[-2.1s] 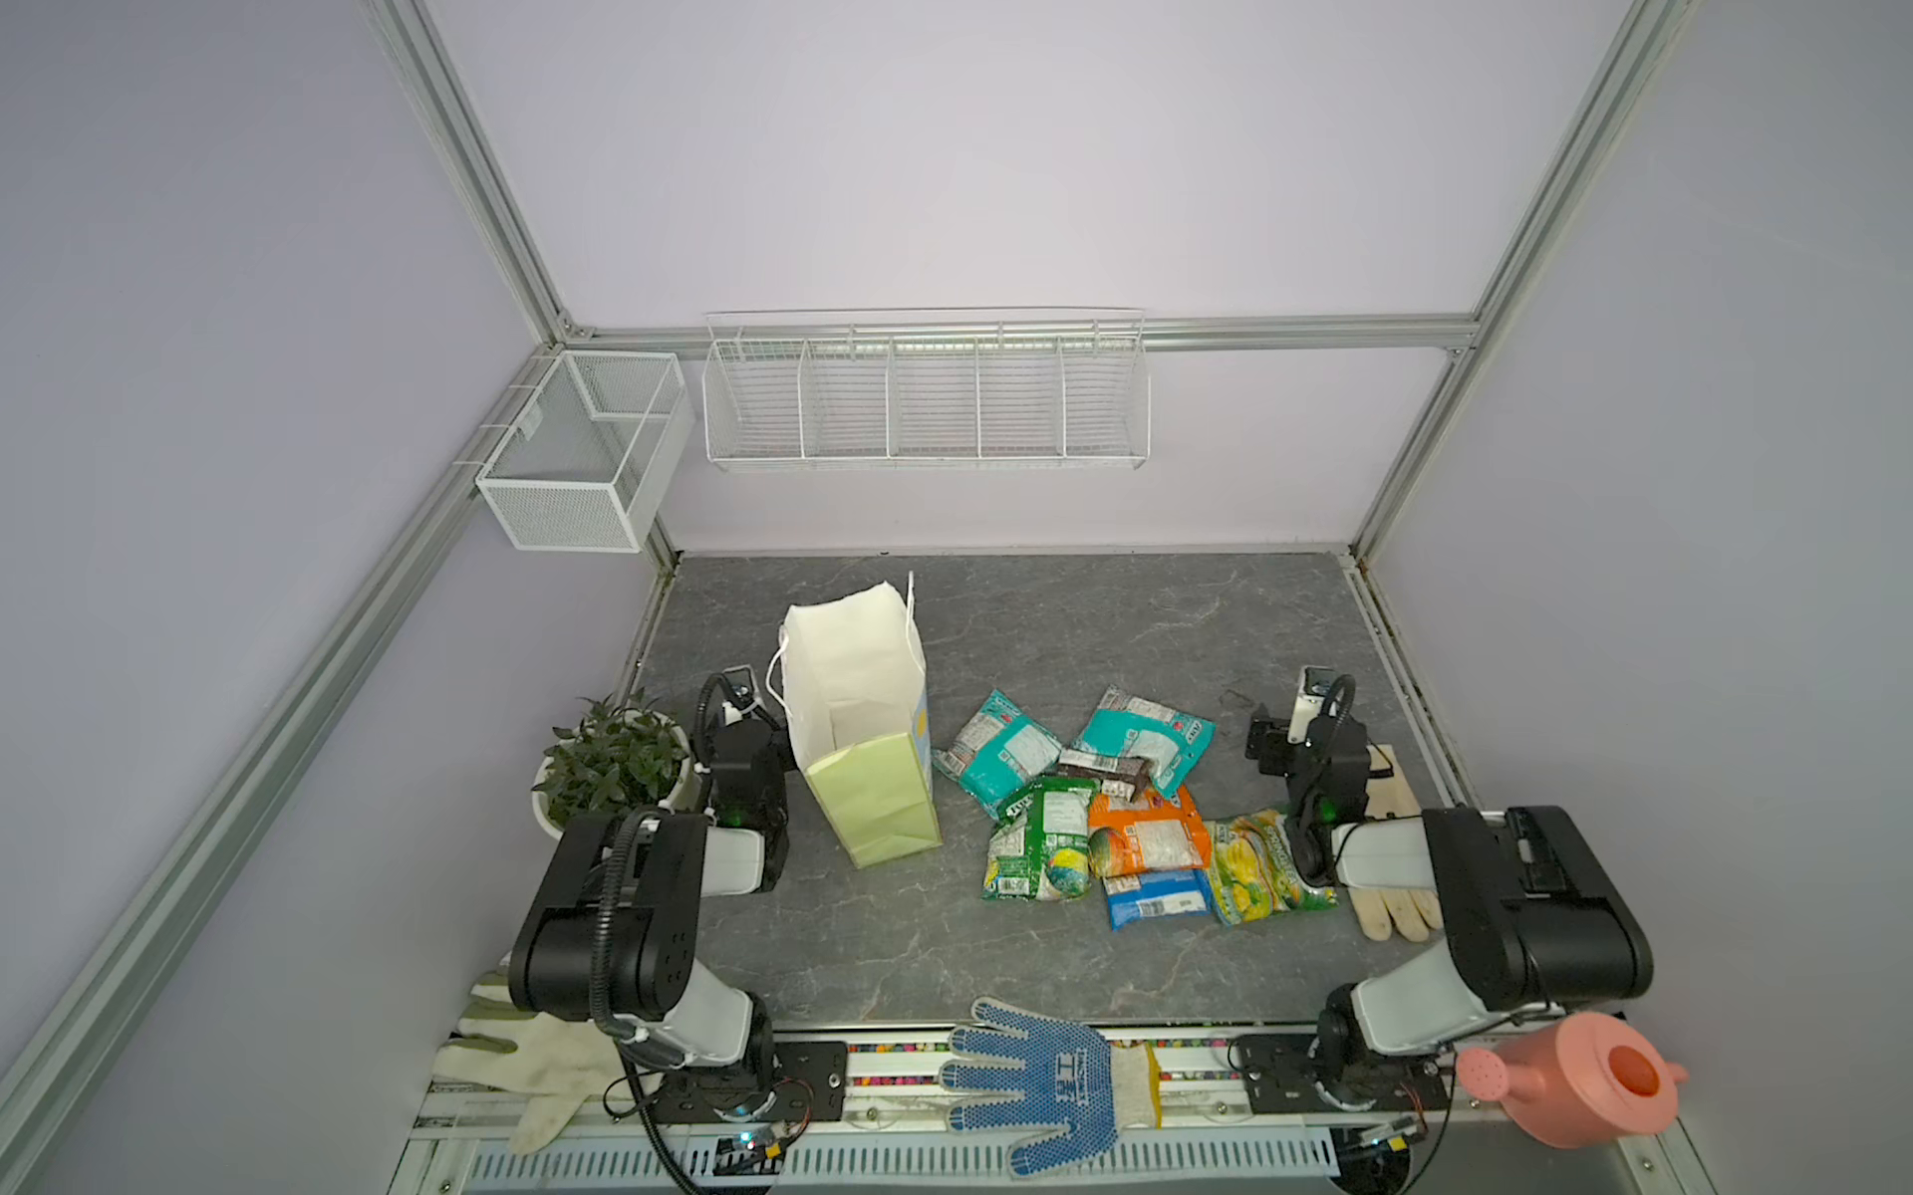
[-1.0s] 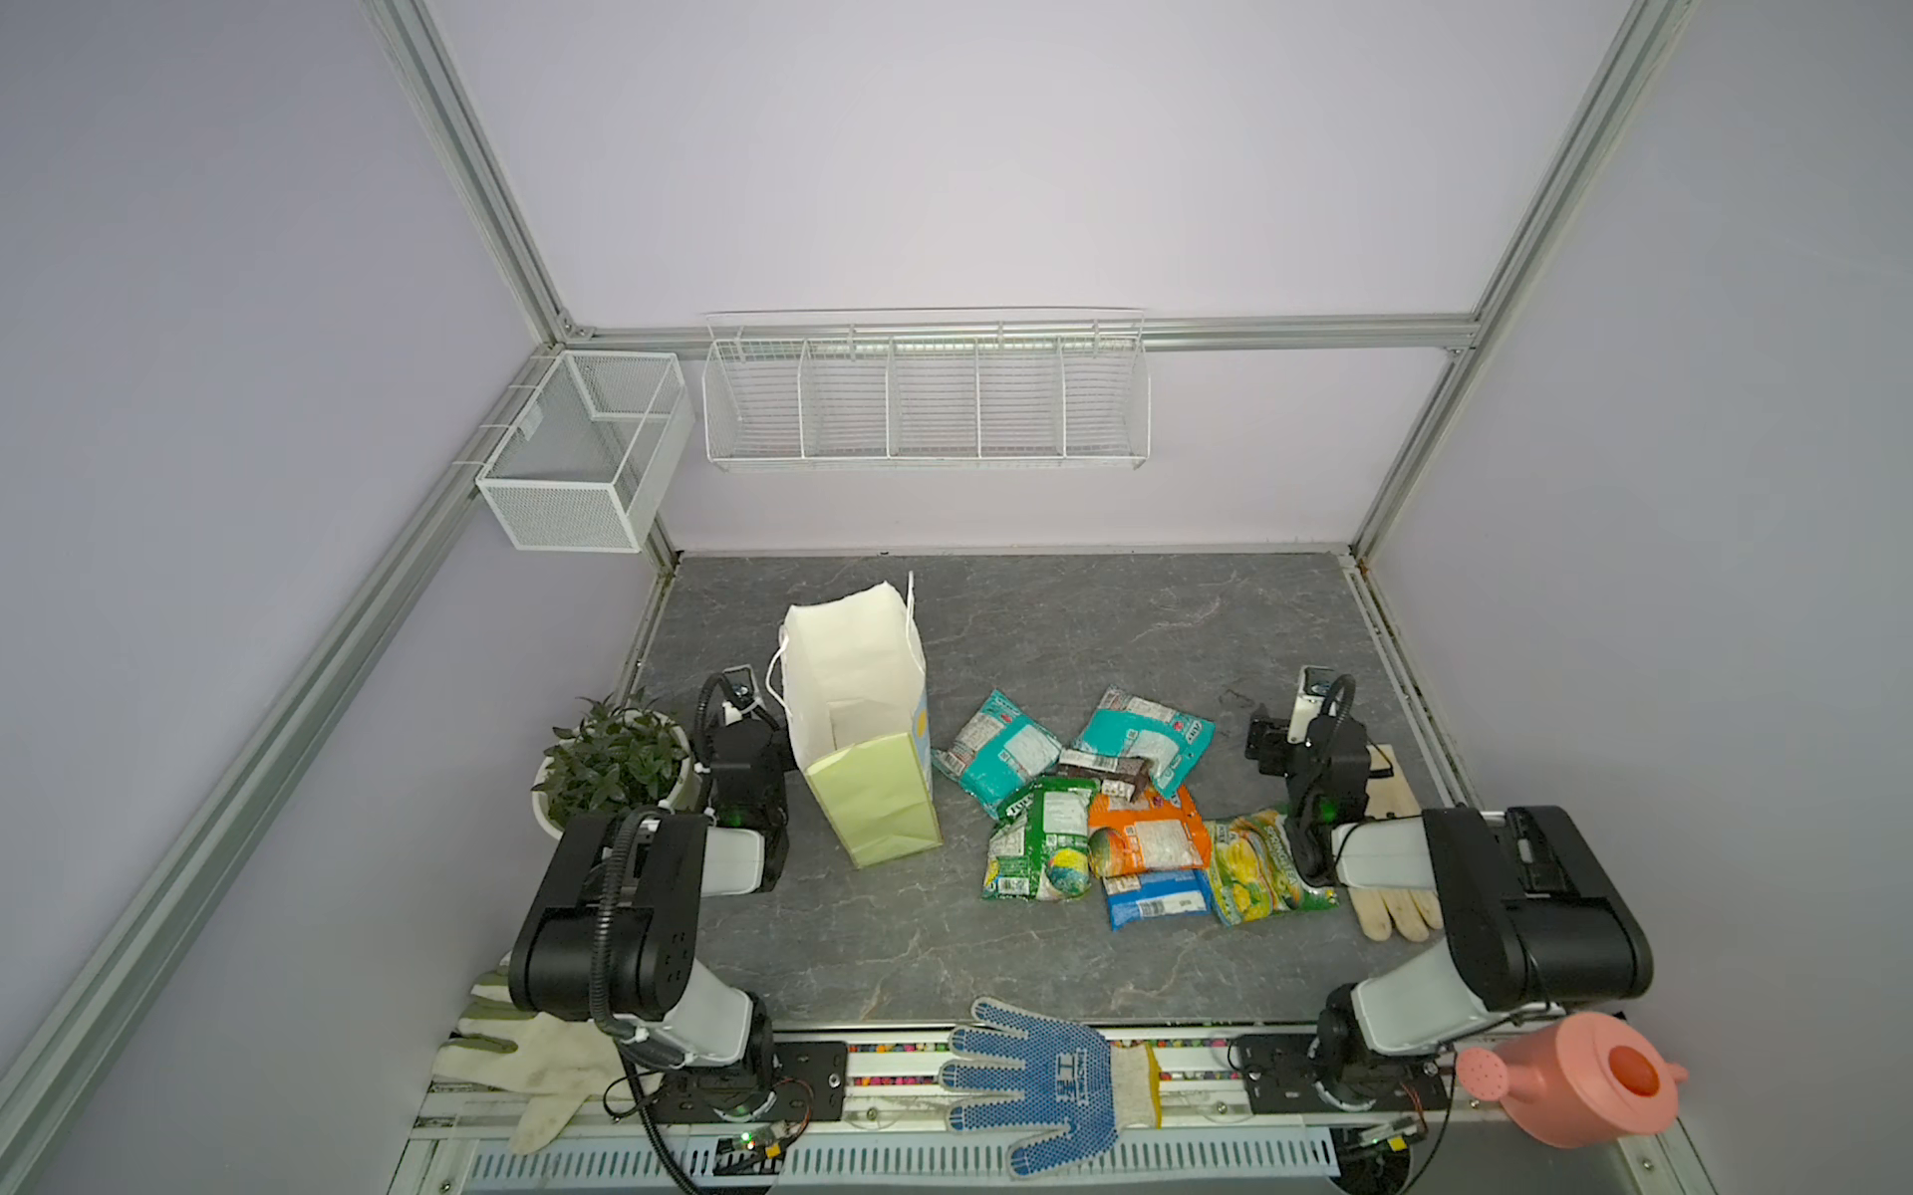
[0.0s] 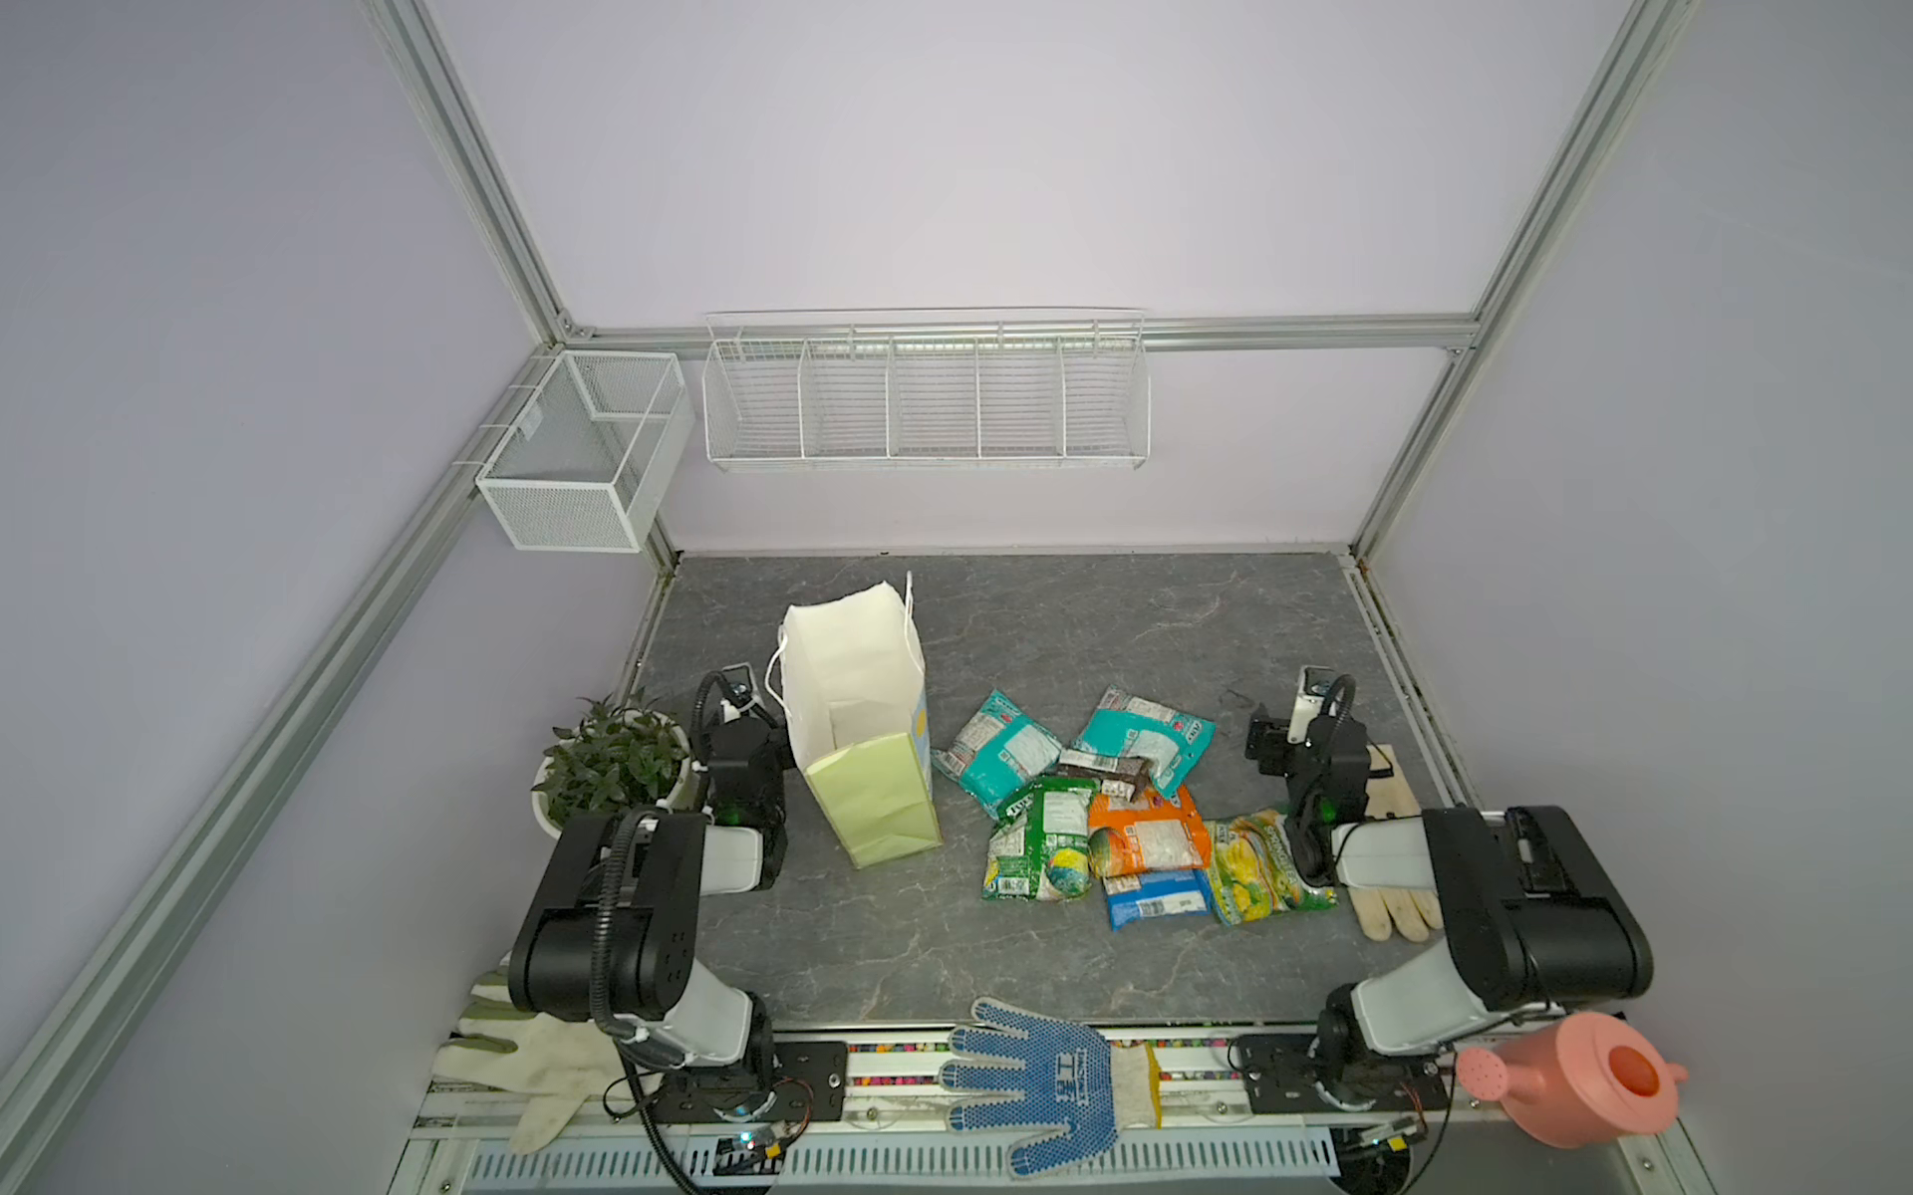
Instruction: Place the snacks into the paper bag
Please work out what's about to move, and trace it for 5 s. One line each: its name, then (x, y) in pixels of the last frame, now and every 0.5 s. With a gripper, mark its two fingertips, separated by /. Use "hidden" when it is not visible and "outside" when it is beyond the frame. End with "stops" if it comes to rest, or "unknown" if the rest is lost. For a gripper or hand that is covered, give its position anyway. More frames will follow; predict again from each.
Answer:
robot's left gripper: (720, 713)/(794, 699) (704, 699)/(782, 680) (667, 701)/(750, 665) (665, 706)/(746, 662) (668, 682)/(752, 642) (708, 664)/(789, 632) (728, 678)/(809, 648) (709, 659)/(794, 629) (741, 683)/(822, 656) (762, 700)/(831, 678) (776, 700)/(820, 686)
robot's right gripper: (1270, 701)/(1335, 709) (1264, 689)/(1331, 693) (1254, 679)/(1323, 672) (1273, 665)/(1337, 678) (1277, 698)/(1338, 719) (1256, 709)/(1315, 723) stops

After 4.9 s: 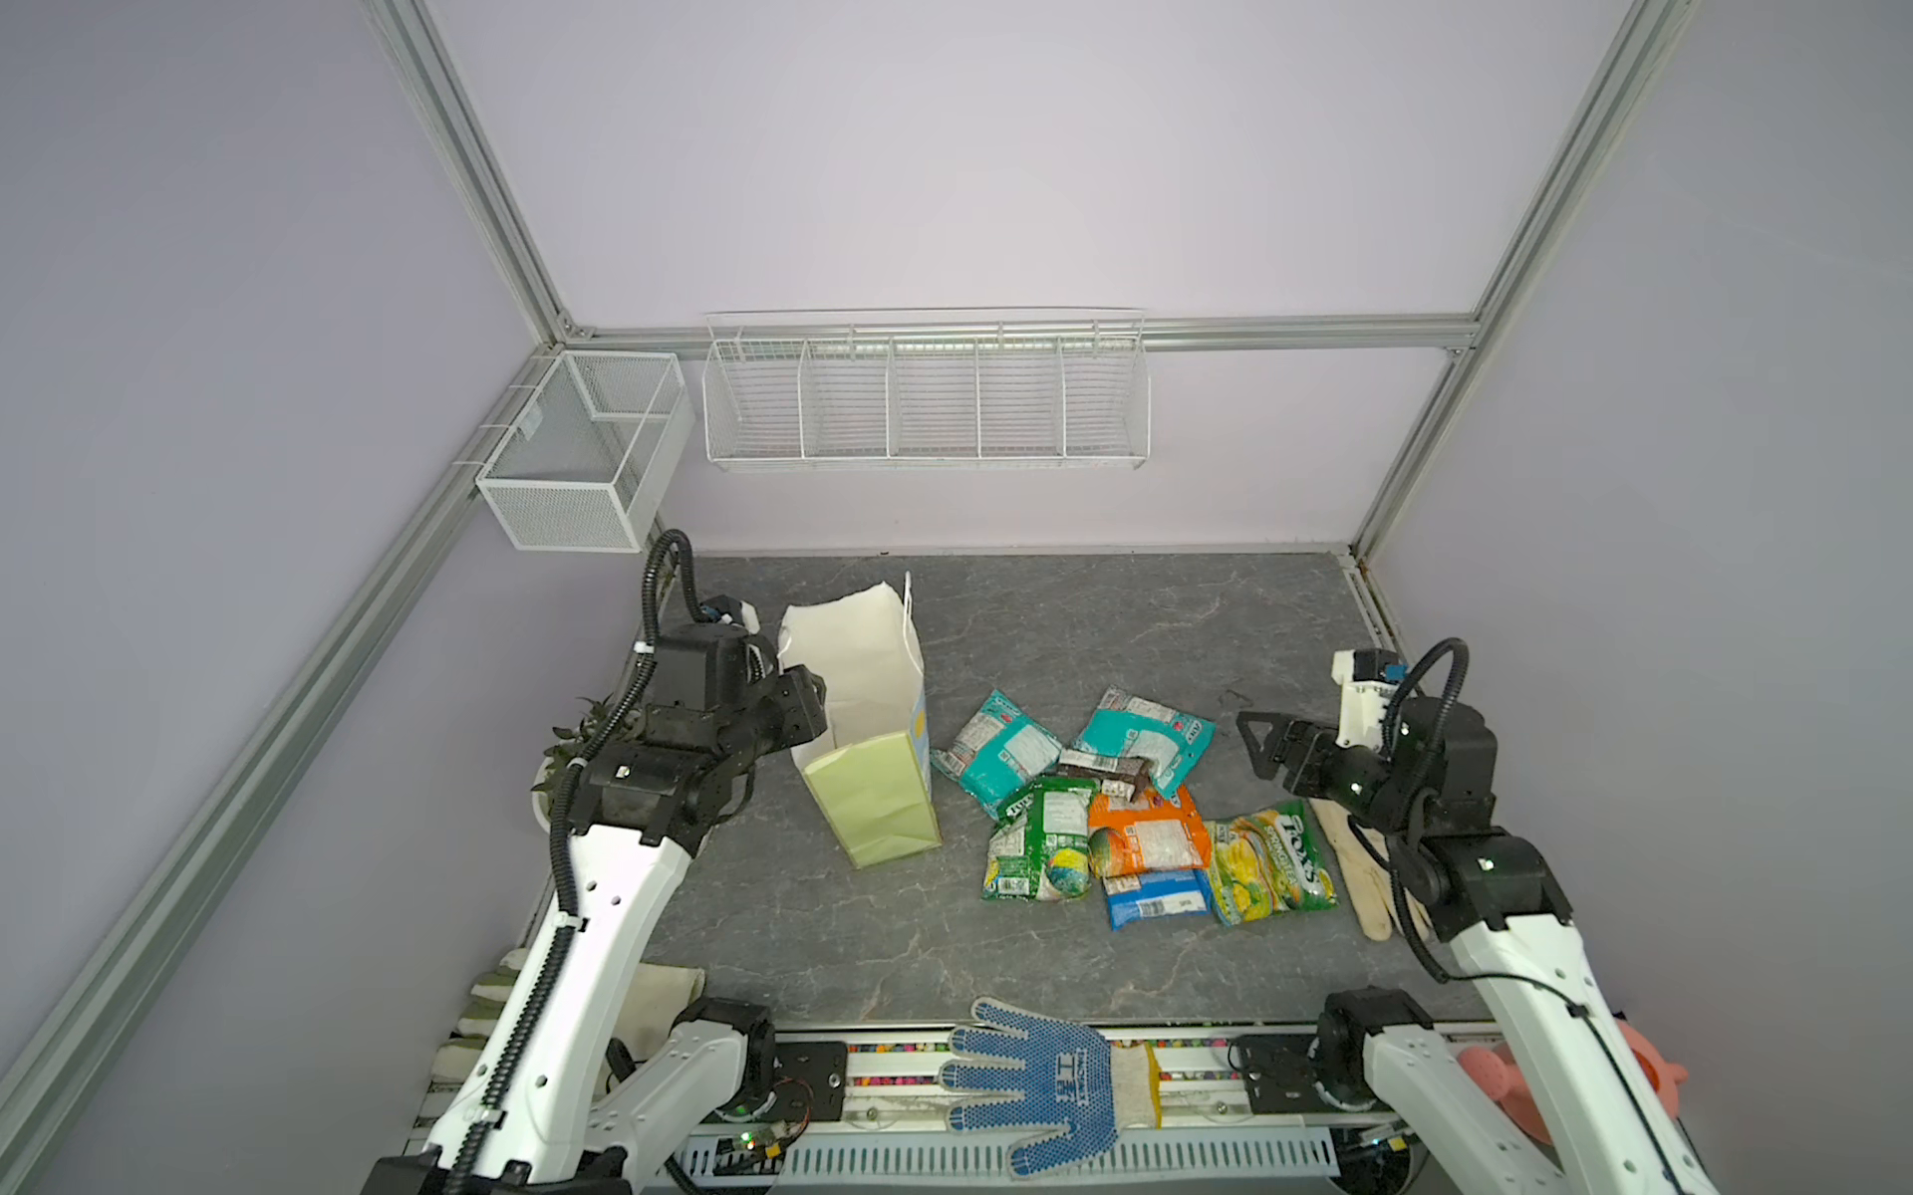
robot's left gripper: (775, 700)/(821, 686) (786, 698)/(810, 691) (809, 675)/(812, 674) (815, 655)/(829, 651) (779, 658)/(847, 638) (758, 671)/(830, 652) (745, 716)/(820, 700) (749, 747)/(822, 734) (752, 771)/(825, 760) stops
robot's right gripper: (1244, 715)/(1300, 723) (1241, 718)/(1297, 727) (1239, 720)/(1295, 728) (1220, 730)/(1278, 735) (1157, 761)/(1216, 755) (1097, 786)/(1154, 769) (1073, 794)/(1125, 778) (1060, 811)/(1103, 797) (1054, 816)/(1094, 805) (1049, 822)/(1088, 813) (1056, 821)/(1066, 819)

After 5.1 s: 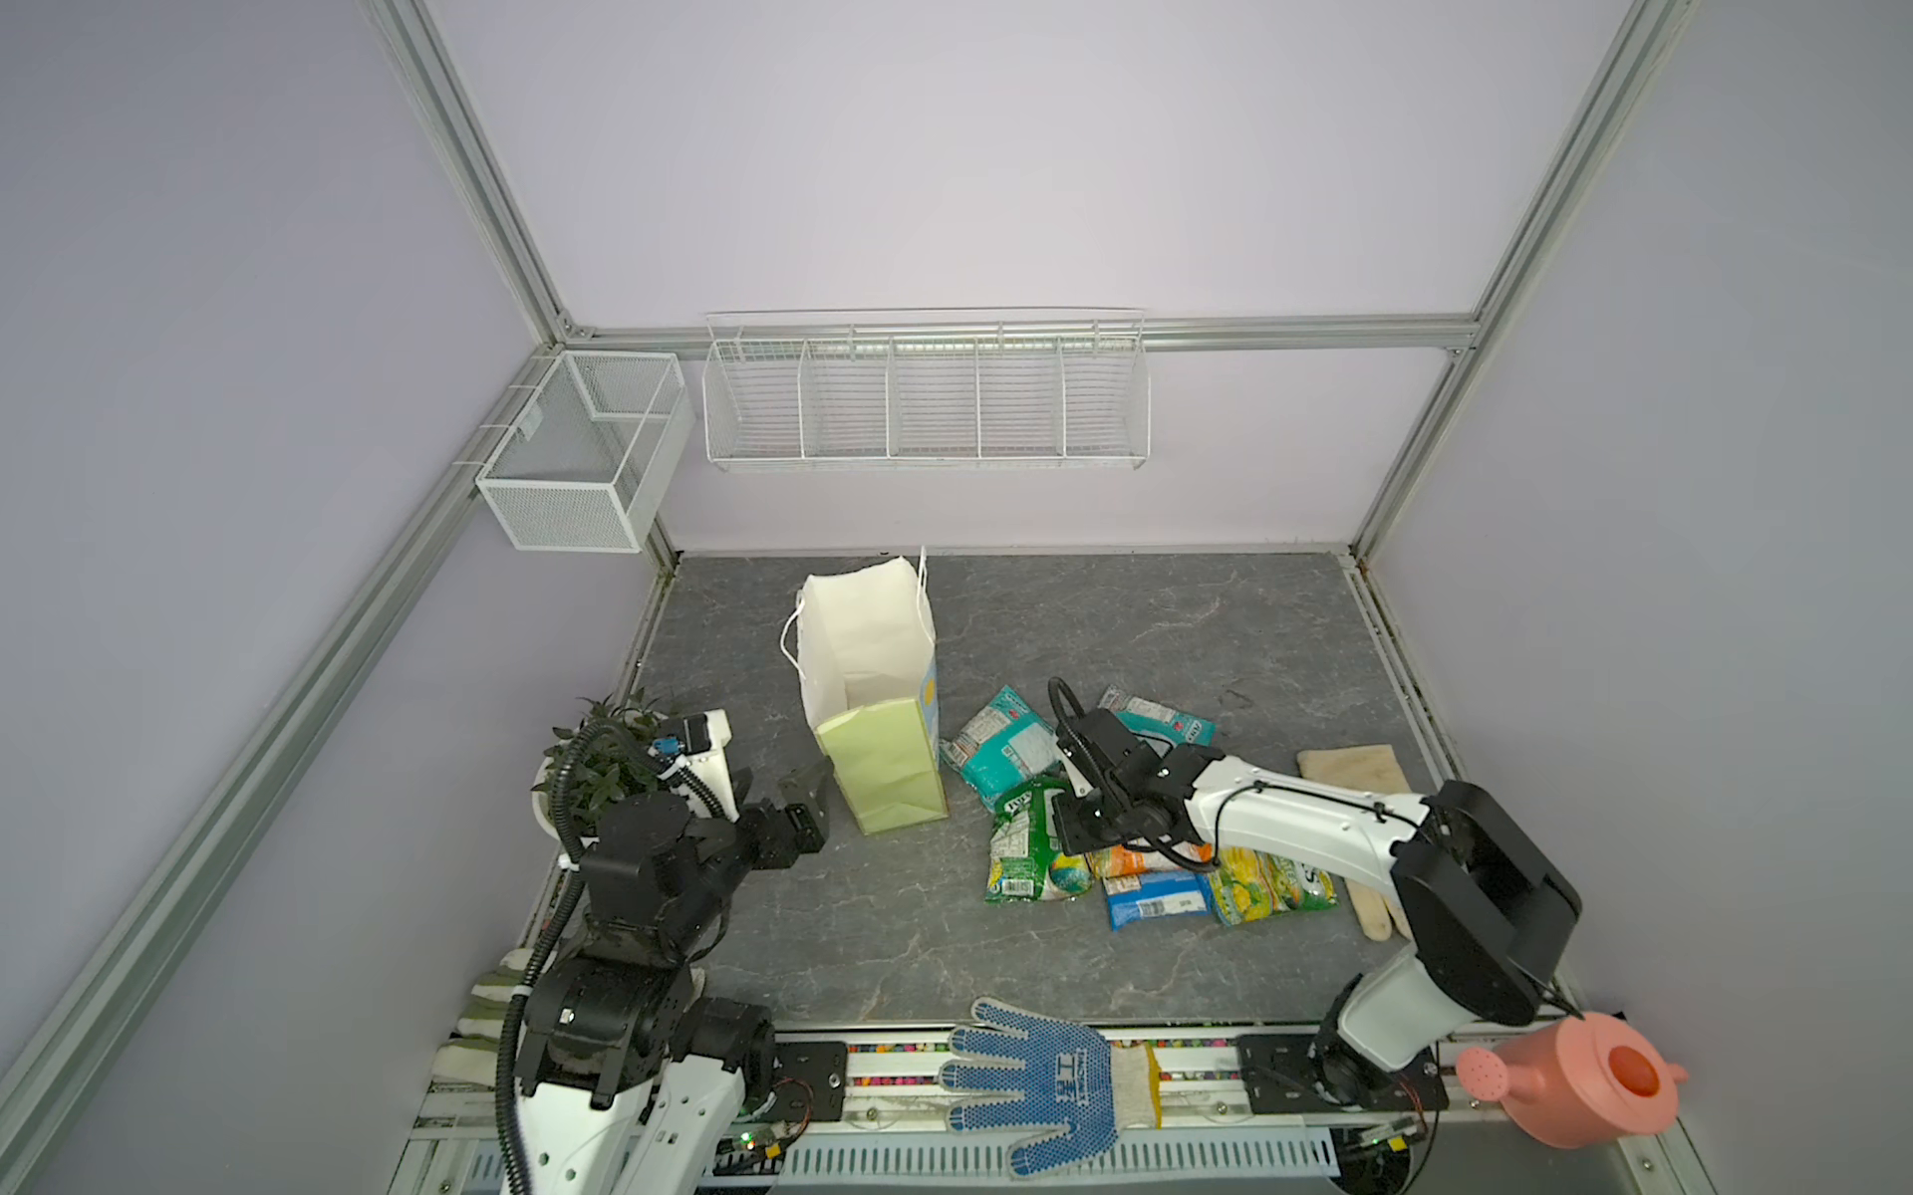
green snack packet: (1040, 839) (1053, 827) (1067, 781) (1069, 716) (1054, 662) (1024, 617) (968, 594) (929, 592) (902, 591) (882, 587) (867, 588)
robot's right gripper: (1060, 821)/(1063, 820) (1067, 811)/(1069, 811) (1083, 768)/(1085, 767) (1095, 702)/(1097, 702) (1091, 652)/(1093, 651) (1053, 607)/(1054, 605) (998, 580)/(1000, 579) (957, 574)/(958, 572) (932, 573)/(934, 572) (909, 572)/(911, 571) (892, 565)/(895, 564)

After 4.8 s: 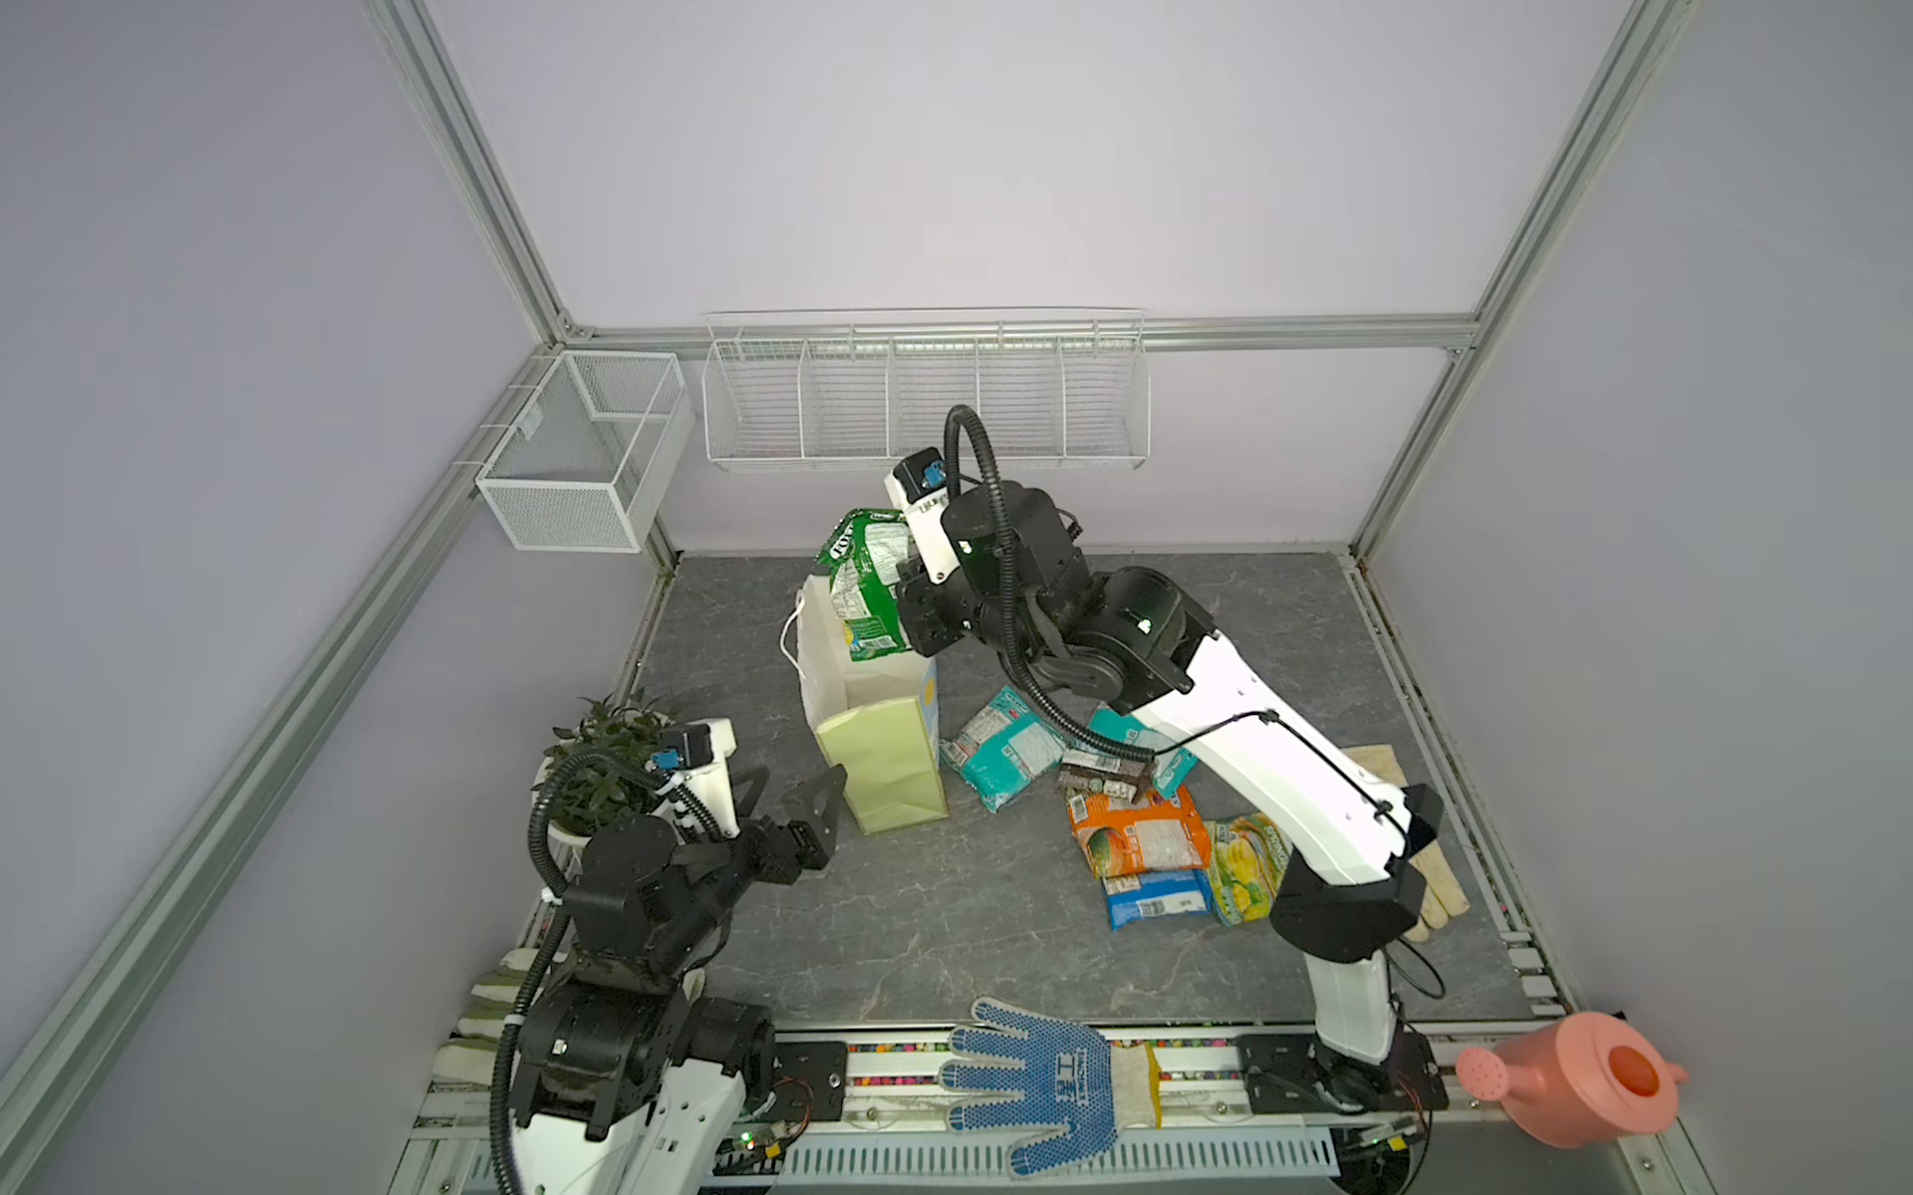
green snack packet: (873, 586) (860, 591) (855, 592) hidden (897, 732) stops
robot's left gripper: (769, 769)/(840, 769) (769, 769)/(840, 770) (769, 769)/(840, 770) (768, 769)/(839, 770) (770, 770)/(841, 772) (774, 769)/(842, 775) (748, 731)/(824, 748) (839, 706)/(913, 746) (1016, 704)/(1090, 764) (1065, 707)/(1127, 762) (1047, 704)/(1102, 753)
robot's right gripper: (903, 567)/(905, 566) (885, 574)/(888, 573) (887, 572)/(890, 571) (865, 571)/(898, 556) (846, 586)/(914, 552) (980, 638)/(1069, 594) (1046, 665)/(1134, 637) (1087, 666)/(1173, 648) (1225, 702)/(1303, 705) (1240, 734)/(1317, 742) (1250, 729)/(1325, 743)

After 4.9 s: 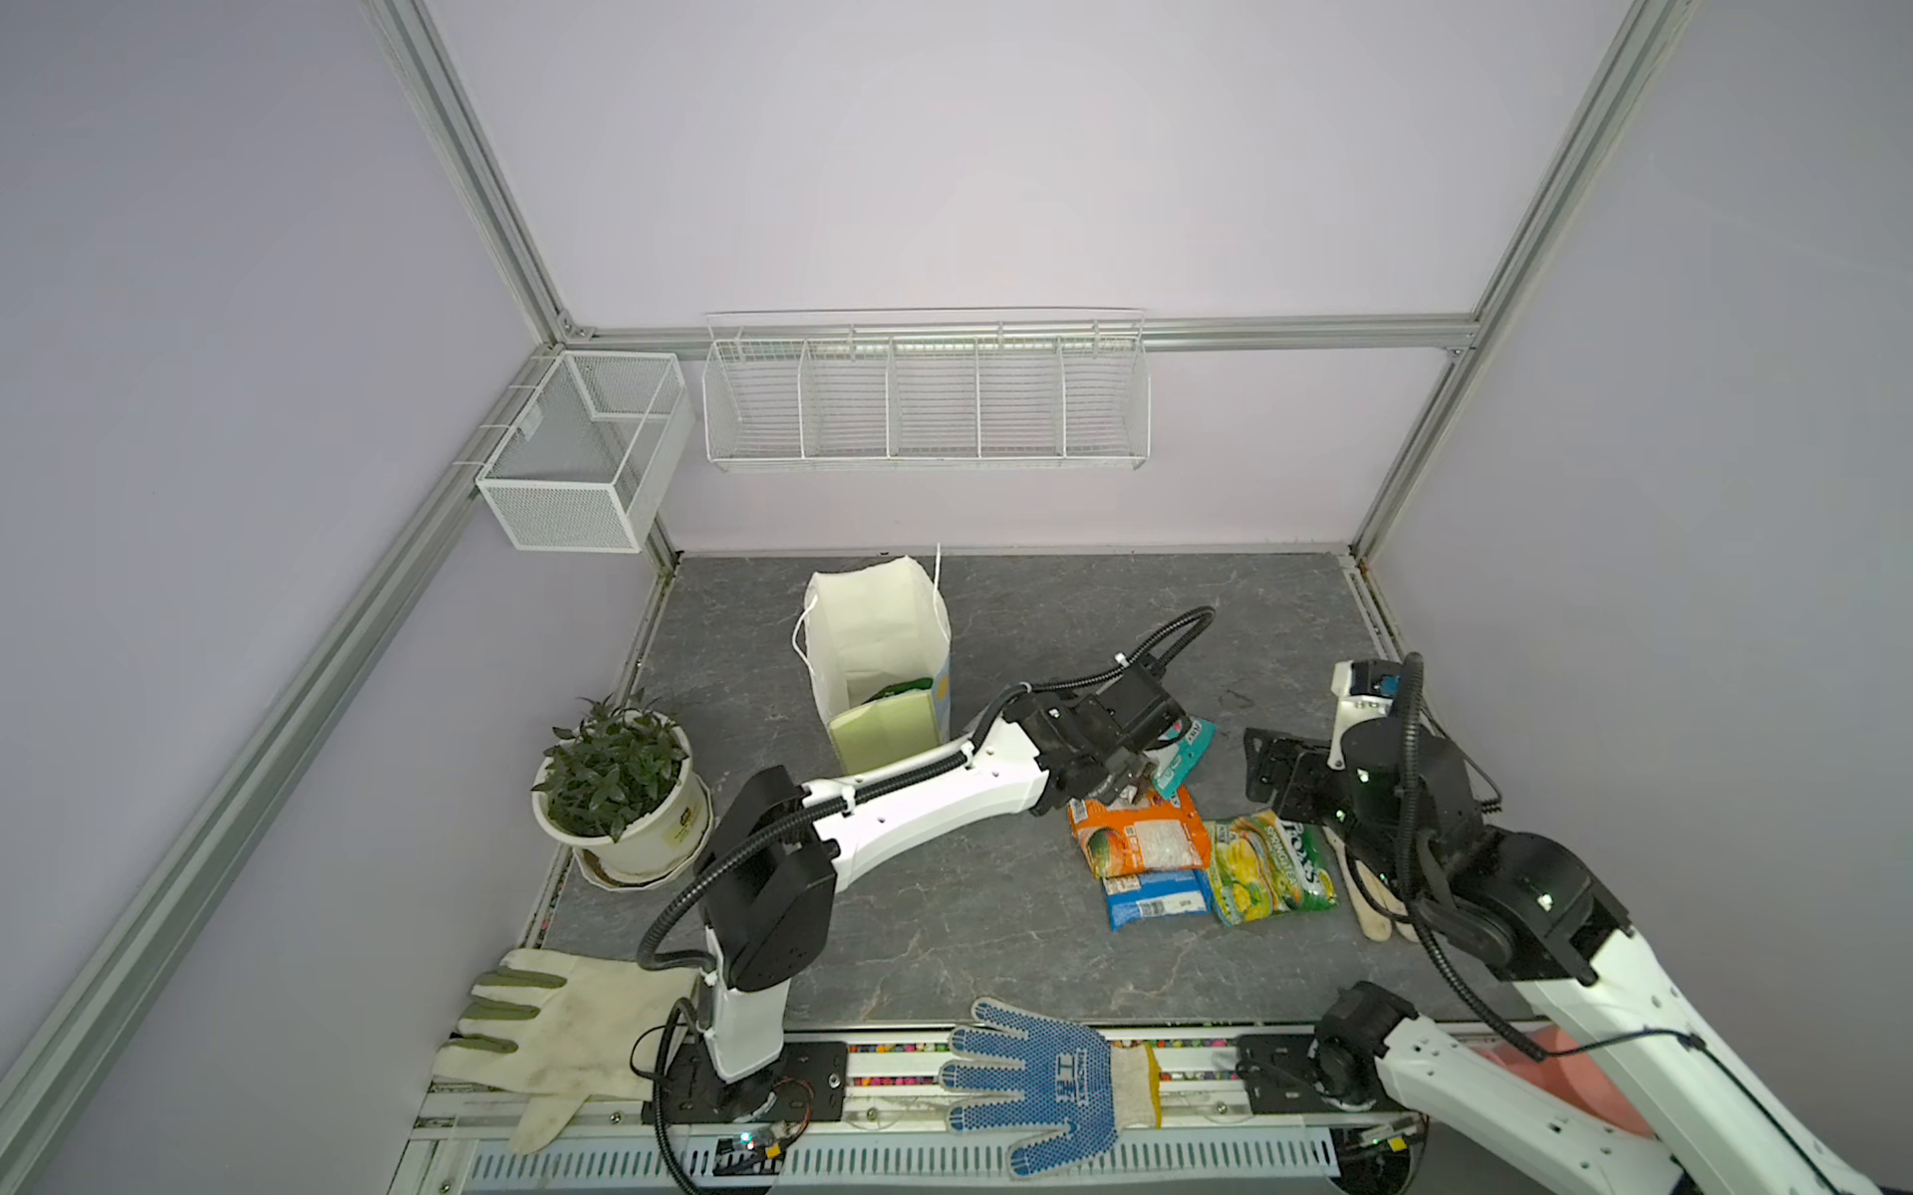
teal snack packet: hidden (1001, 750) (1001, 750) (1003, 750) (1007, 750) (1007, 750) (1009, 749) (1013, 747) (1016, 741) (1025, 729) (1050, 697)
robot's left gripper: (1054, 705)/(1110, 756) (1025, 717)/(1076, 762) (1013, 726)/(1060, 767) (1002, 730)/(1048, 768) (1002, 740)/(1046, 775) (1003, 745)/(1040, 775) (1013, 751)/(1033, 766) (1023, 751)/(1032, 758) (1029, 747)/(1031, 749) (1036, 731)/(1038, 733) (1053, 698)/(1056, 700)

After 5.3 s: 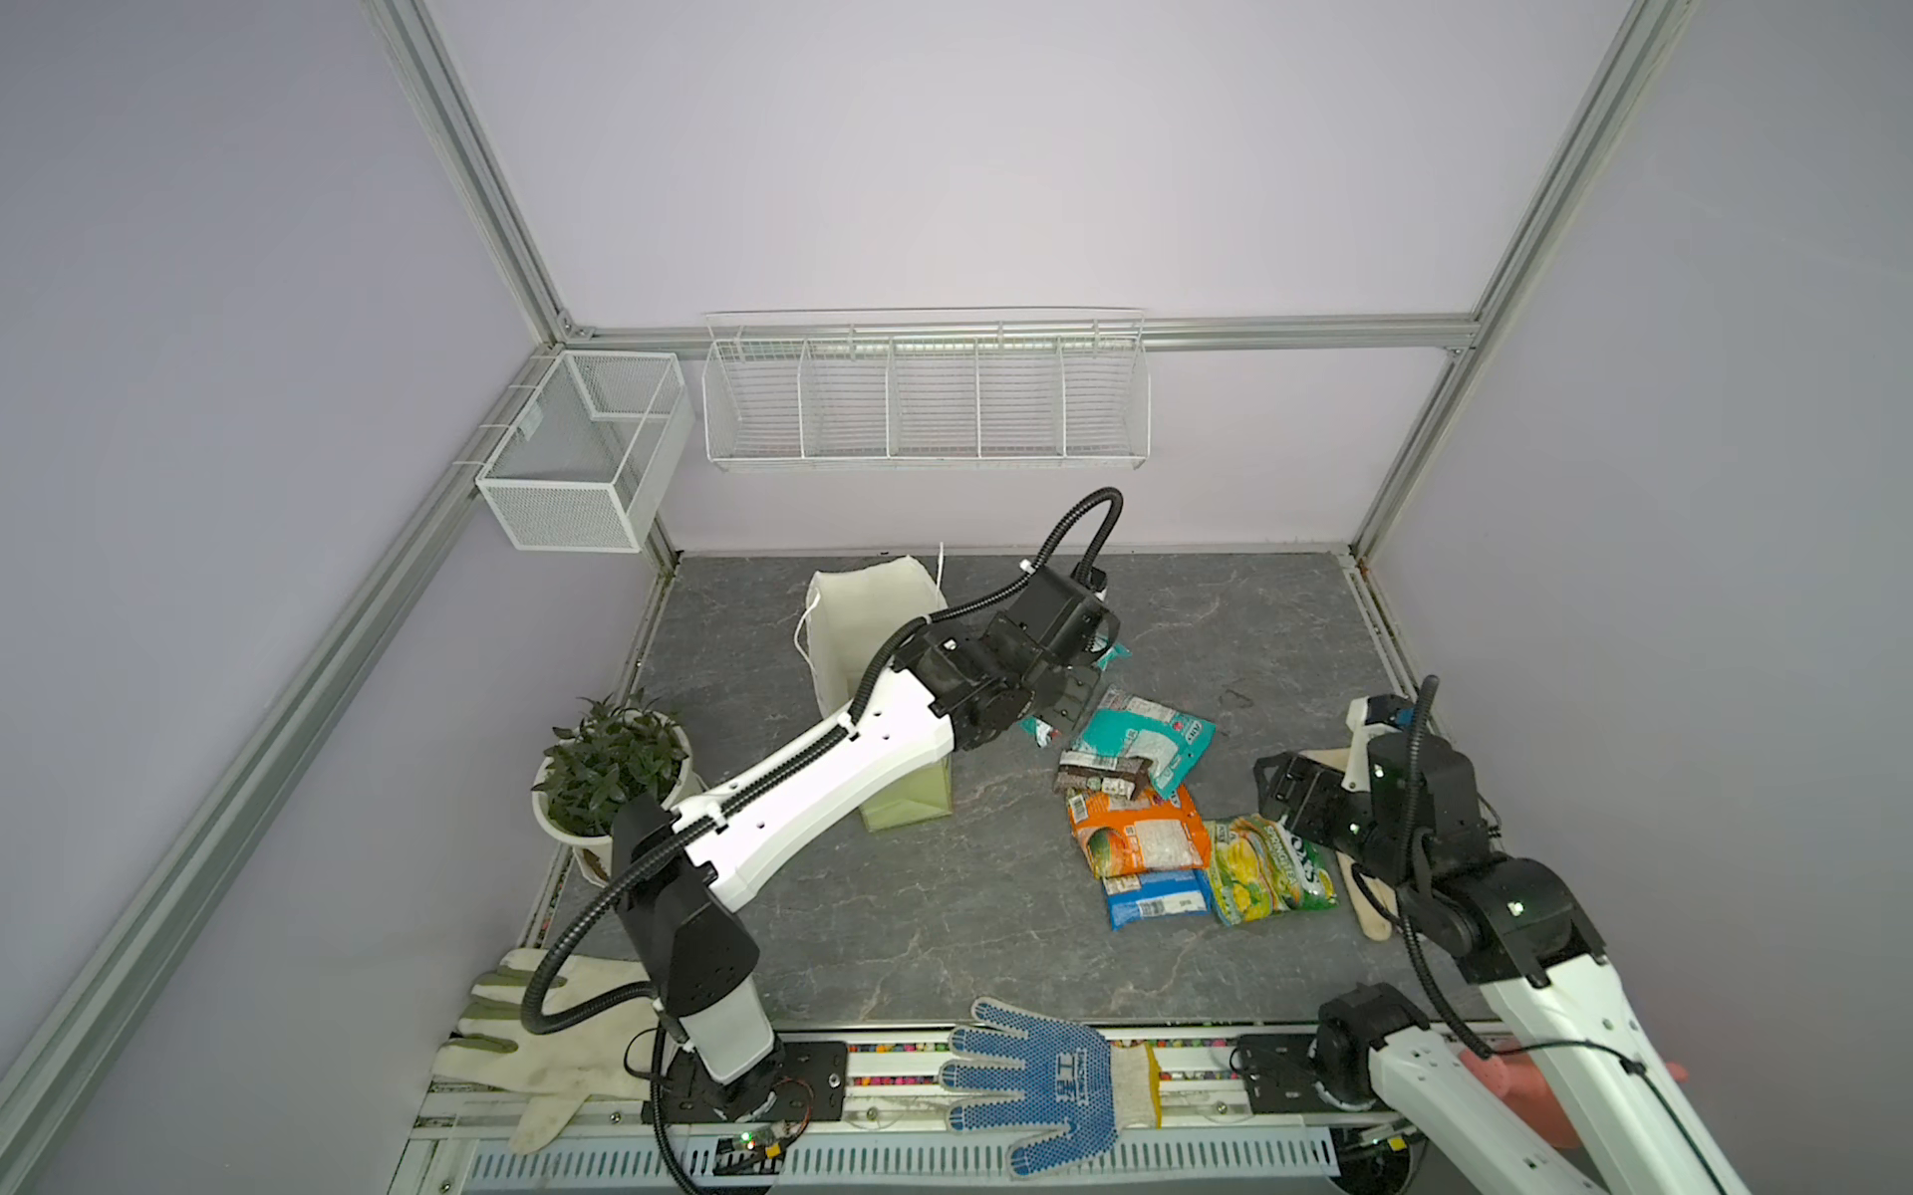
teal snack packet: (1064, 678) (1047, 643) (1030, 608) (1013, 574) (939, 554) (903, 544) (897, 548) hidden hidden (906, 717) (906, 717)
robot's left gripper: (1063, 673)/(1065, 674) (1054, 615)/(1057, 617) (1027, 588)/(1031, 590) (990, 574)/(994, 575) (912, 543)/(915, 544) (885, 537)/(887, 537) (878, 539)/(881, 538) (882, 555)/(884, 555) (858, 558)/(900, 544) (850, 550)/(891, 542) (876, 569)/(921, 570)
robot's right gripper: (1261, 760)/(1326, 784) (1255, 763)/(1318, 788) (1251, 765)/(1313, 789) (1246, 764)/(1307, 788) (1241, 762)/(1302, 785) (1241, 762)/(1301, 785) (1241, 762)/(1302, 785) (1242, 761)/(1303, 785) (1242, 761)/(1303, 785) (1238, 761)/(1297, 785) (1225, 760)/(1283, 783)

